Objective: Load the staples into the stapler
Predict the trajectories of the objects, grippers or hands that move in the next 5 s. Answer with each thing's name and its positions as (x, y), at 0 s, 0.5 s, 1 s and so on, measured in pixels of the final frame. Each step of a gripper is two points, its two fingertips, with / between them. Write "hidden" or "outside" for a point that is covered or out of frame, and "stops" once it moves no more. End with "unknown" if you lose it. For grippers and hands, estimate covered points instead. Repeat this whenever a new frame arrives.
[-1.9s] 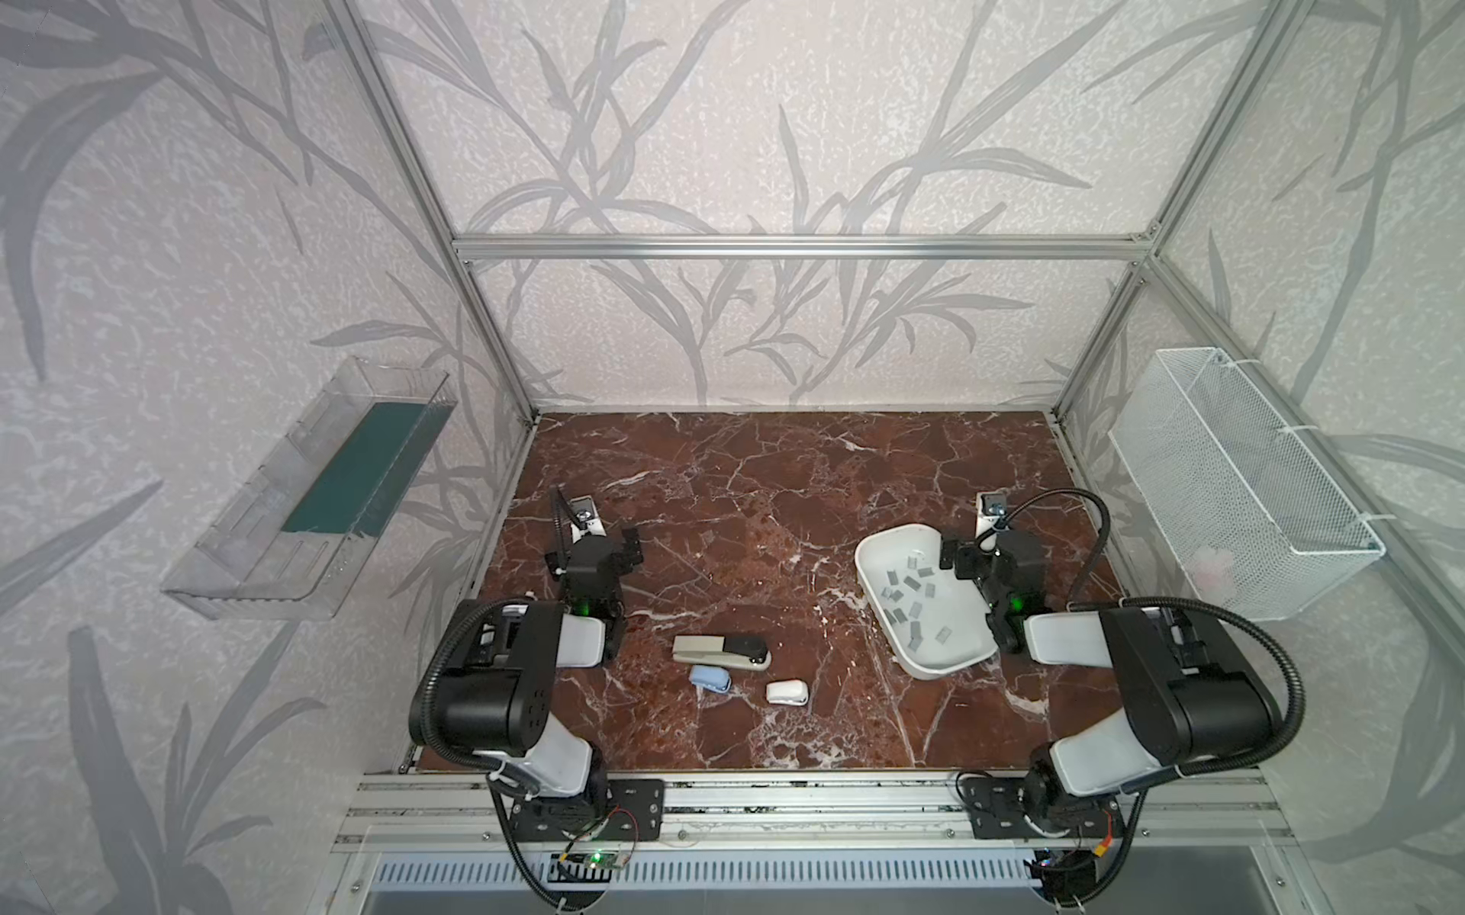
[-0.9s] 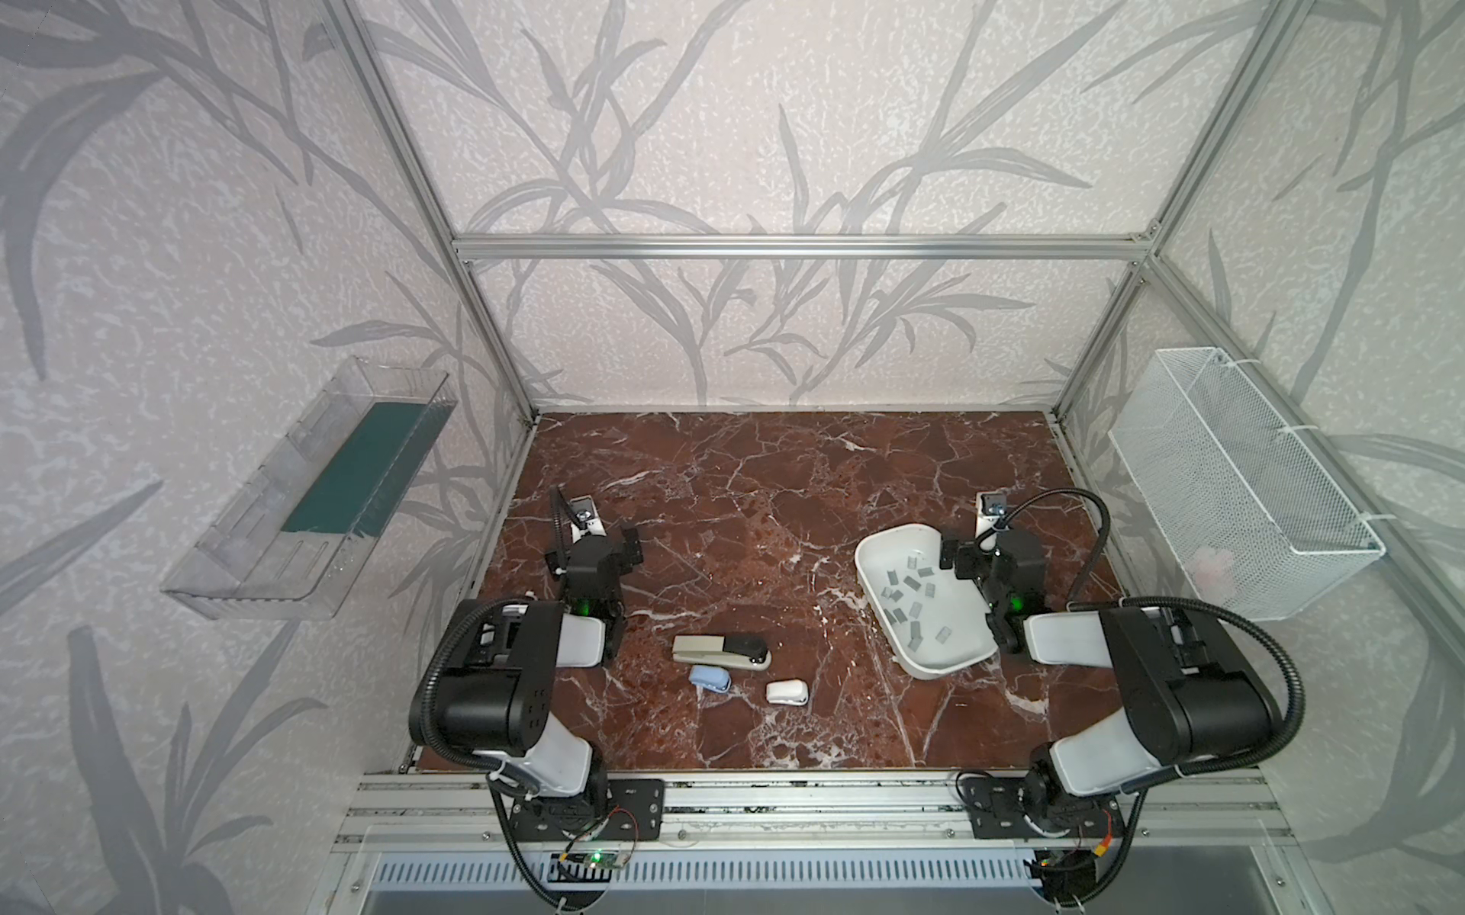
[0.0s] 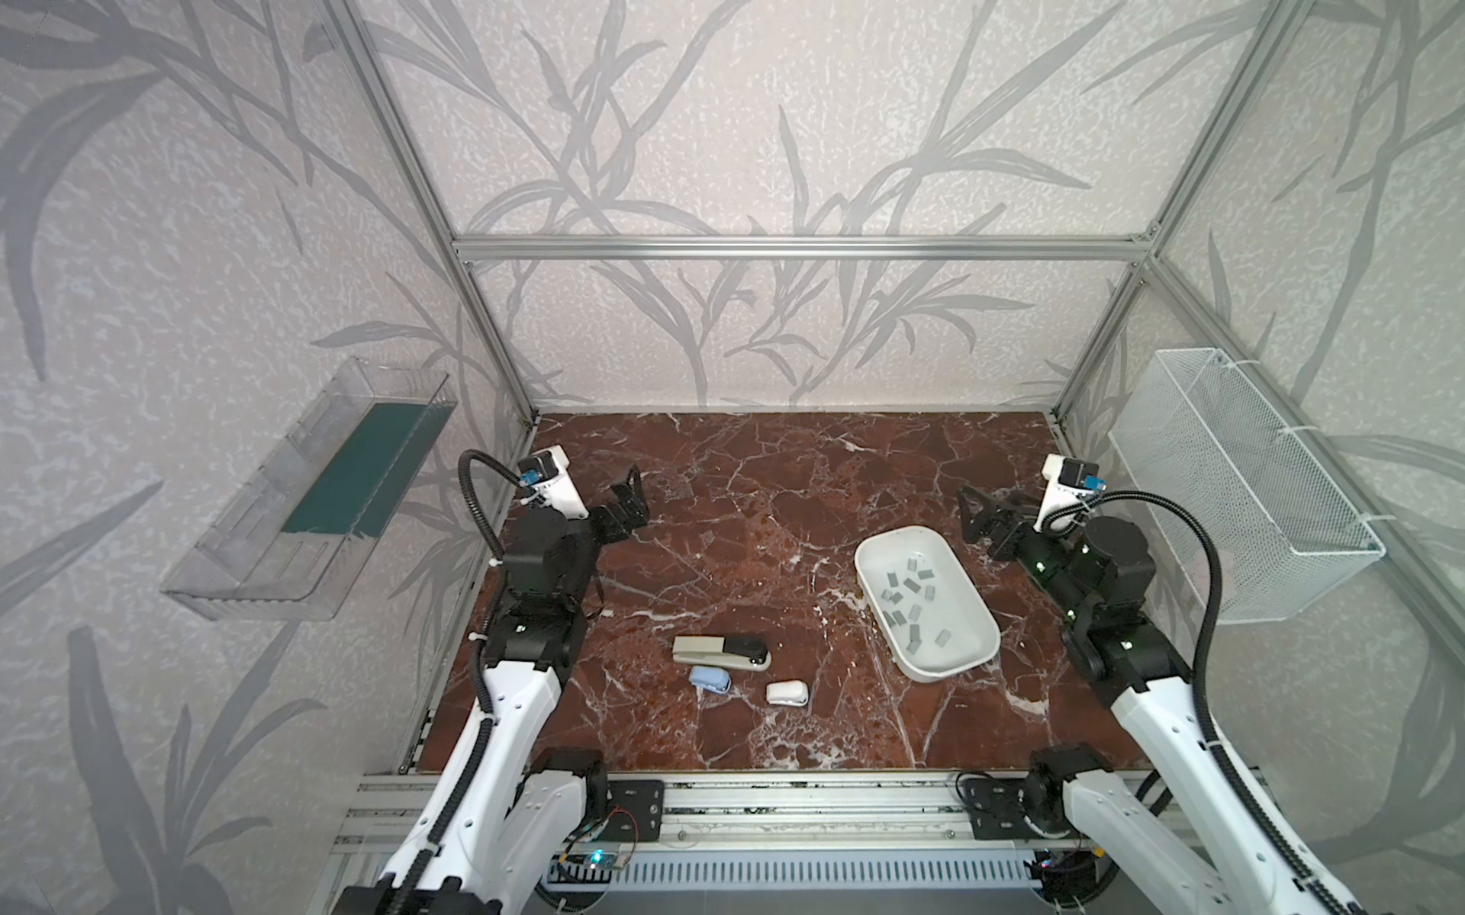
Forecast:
beige and black stapler: (721, 652) (721, 652) (721, 652) (721, 652) (721, 652) (721, 652) (721, 652) (723, 652) (723, 652) (726, 652) (758, 606)
robot's left gripper: (574, 482)/(632, 466) (624, 484)/(673, 478) (716, 530)/(745, 572) (757, 607)/(764, 659) (756, 617)/(761, 667) (752, 632)/(754, 669) (756, 639)/(756, 659) (752, 630)/(753, 660) (747, 635)/(747, 661) (751, 644)/(751, 657) (774, 595)/(774, 612)
robot's right gripper: (958, 486)/(1008, 491) (878, 515)/(915, 501) (894, 547)/(935, 522) (903, 566)/(945, 535) (894, 568)/(936, 538) (901, 568)/(942, 535) (898, 569)/(939, 536) (890, 573)/(928, 540) (889, 575)/(926, 540) (884, 575)/(918, 542) (863, 587)/(879, 557)

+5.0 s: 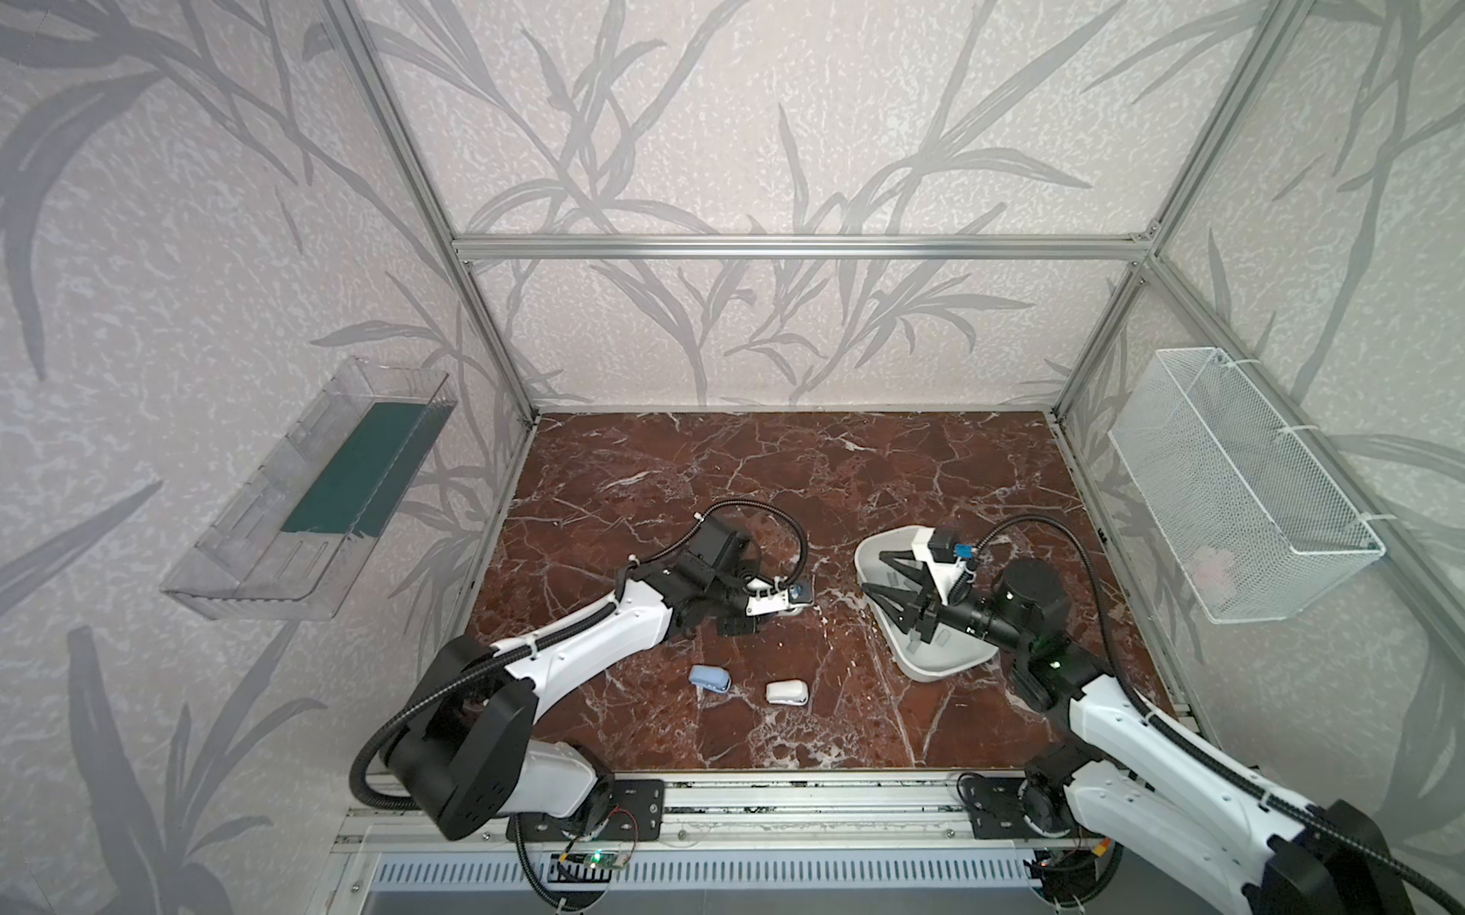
beige and black stapler: (758, 606) (768, 611) (775, 613) (779, 622) stops
robot's left gripper: (774, 595)/(774, 612) (788, 600)/(789, 616) (790, 601)/(791, 619) (794, 610)/(795, 628) stops
robot's right gripper: (863, 587)/(879, 557) (820, 623)/(824, 603) (819, 631)/(822, 607) (815, 638)/(818, 609) (802, 633)/(804, 607) stops

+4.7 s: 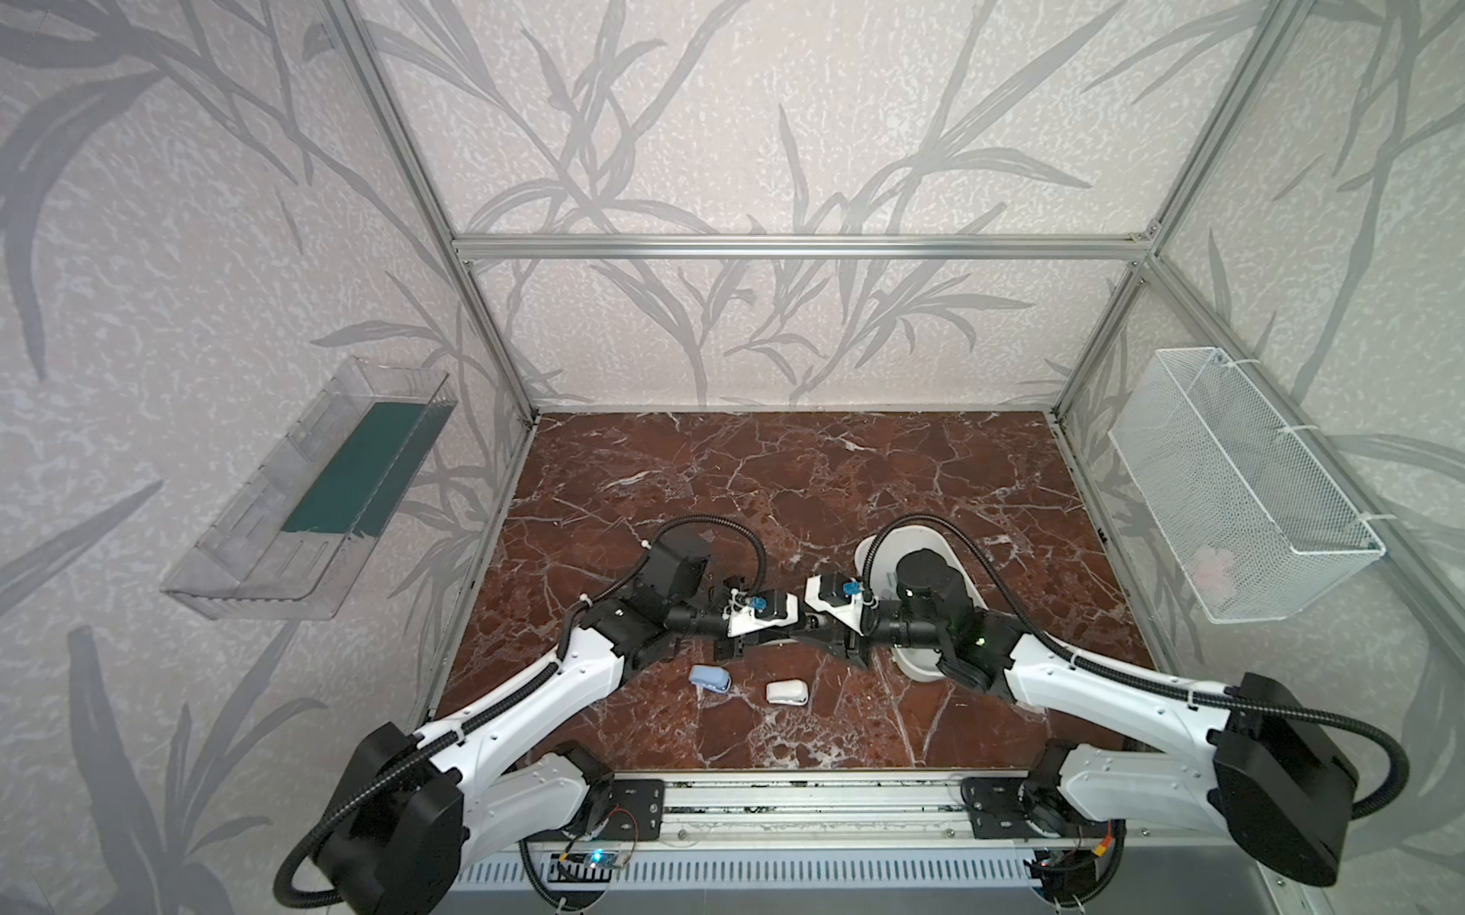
beige and black stapler: (781, 627) (776, 630) (773, 632) (770, 634) (767, 636) (766, 642) (765, 648) (768, 648) (771, 634) (766, 589) (771, 567)
robot's left gripper: (794, 617)/(794, 635) (793, 618)/(793, 637) (788, 622)/(788, 641) (787, 625)/(787, 645) (784, 621)/(784, 640) (790, 628)/(788, 647) (783, 630)/(782, 648) (781, 623)/(779, 641) (786, 603)/(784, 621) (777, 570)/(778, 587) (772, 548)/(774, 564)
robot's right gripper: (792, 633)/(796, 607) (795, 635)/(798, 611) (794, 636)/(797, 614) (785, 643)/(787, 621) (787, 638)/(788, 626) (790, 649)/(793, 638) (786, 650)/(790, 640) (787, 649)/(792, 639) (806, 660)/(812, 651) (832, 669)/(833, 667) (839, 663)/(842, 660)

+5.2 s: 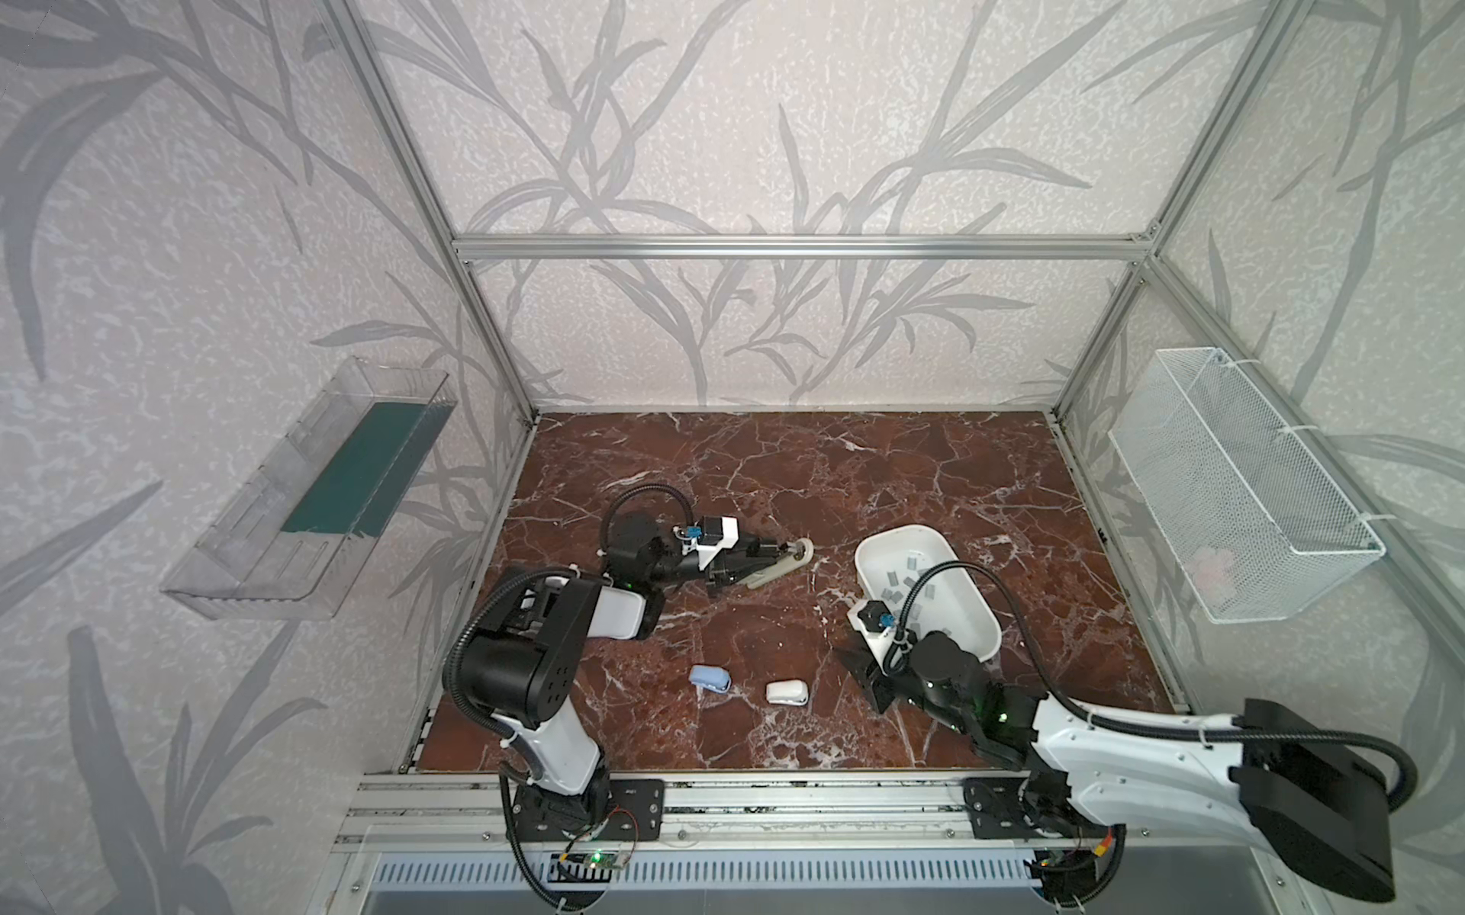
beige and black stapler: (774, 563) (785, 554) (780, 602) (780, 621) (780, 624) (779, 625) (783, 629) (794, 635) (802, 624) (807, 615) (818, 634)
robot's left gripper: (773, 544)/(775, 560) (790, 534)/(791, 552) (790, 591)/(789, 609) (792, 607)/(789, 625) (793, 608)/(790, 627) (794, 608)/(790, 626) (795, 610)/(791, 628) (793, 606)/(791, 625) (786, 562)/(790, 590) (779, 552)/(787, 581) (753, 523)/(764, 548)
robot's right gripper: (834, 650)/(847, 636) (845, 595)/(866, 581) (828, 619)/(843, 595) (803, 636)/(813, 606) (793, 636)/(800, 614) (792, 633)/(797, 617) (801, 637)/(805, 624) (812, 647)/(817, 636) (826, 644)/(833, 635) (837, 646)/(844, 639) (836, 655)/(843, 647)

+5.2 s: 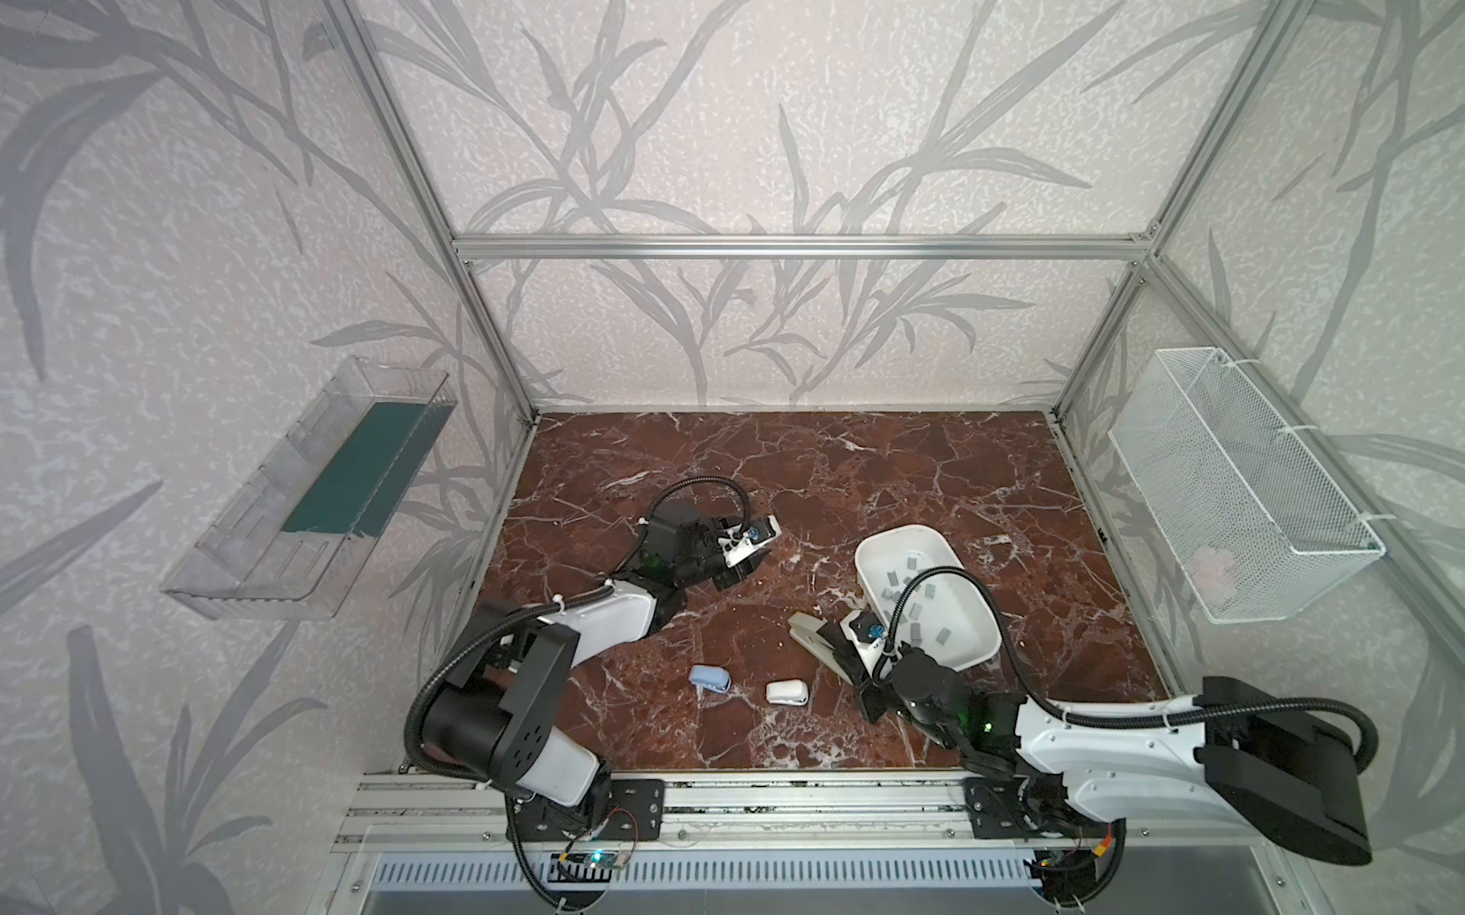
beige and black stapler: (824, 645) (826, 643) (824, 643) (824, 637) (824, 634) (824, 620) (821, 608) (812, 615) (797, 605) (781, 584) (784, 564)
robot's left gripper: (759, 525)/(770, 551) (795, 610)/(802, 645) (811, 613)/(819, 651) (826, 605)/(834, 640) (809, 562)/(820, 588) (808, 547)/(819, 574) (800, 529)/(814, 559) (797, 514)/(812, 544) (733, 474)/(755, 498) (687, 467)/(742, 487) (651, 524)/(707, 513)
robot's right gripper: (835, 655)/(843, 648) (835, 650)/(843, 643) (830, 653)/(838, 646) (828, 653)/(836, 646) (834, 647)/(842, 641) (840, 643)/(849, 637) (848, 640)/(857, 635) (850, 638)/(859, 634) (830, 651)/(839, 646) (792, 625)/(801, 621) (803, 605)/(813, 602)

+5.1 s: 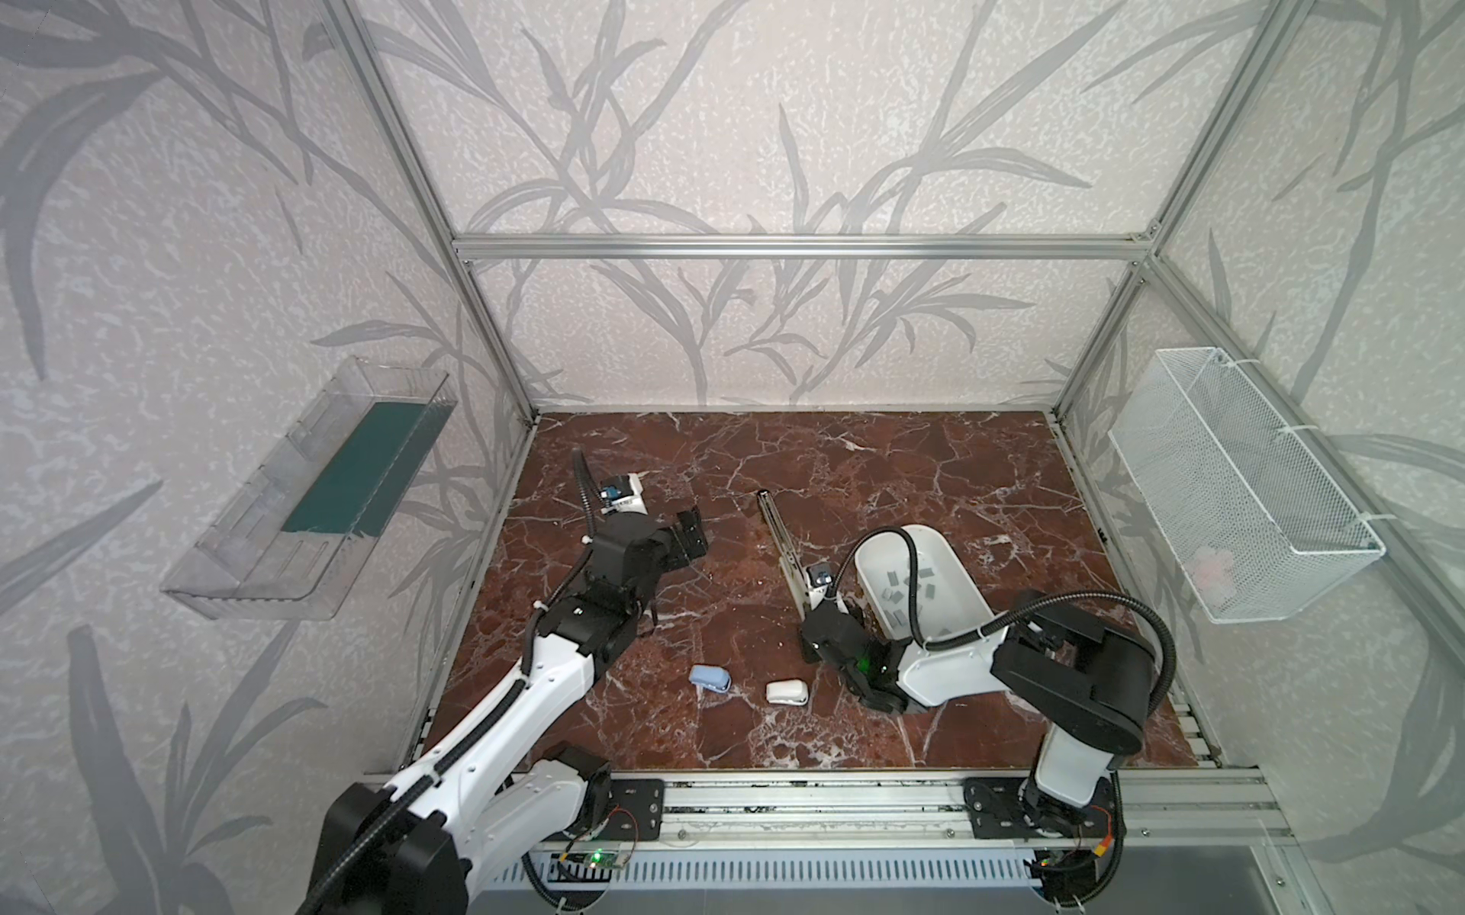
robot's left gripper: (641, 526)/(696, 509) (649, 554)/(702, 548) (736, 613)/(773, 643) (798, 668)/(812, 714) (801, 669)/(812, 714) (799, 667)/(810, 706) (795, 672)/(805, 704) stops
robot's right gripper: (805, 607)/(814, 604) (792, 600)/(824, 579) (888, 590)/(941, 564) (910, 593)/(965, 578) stops

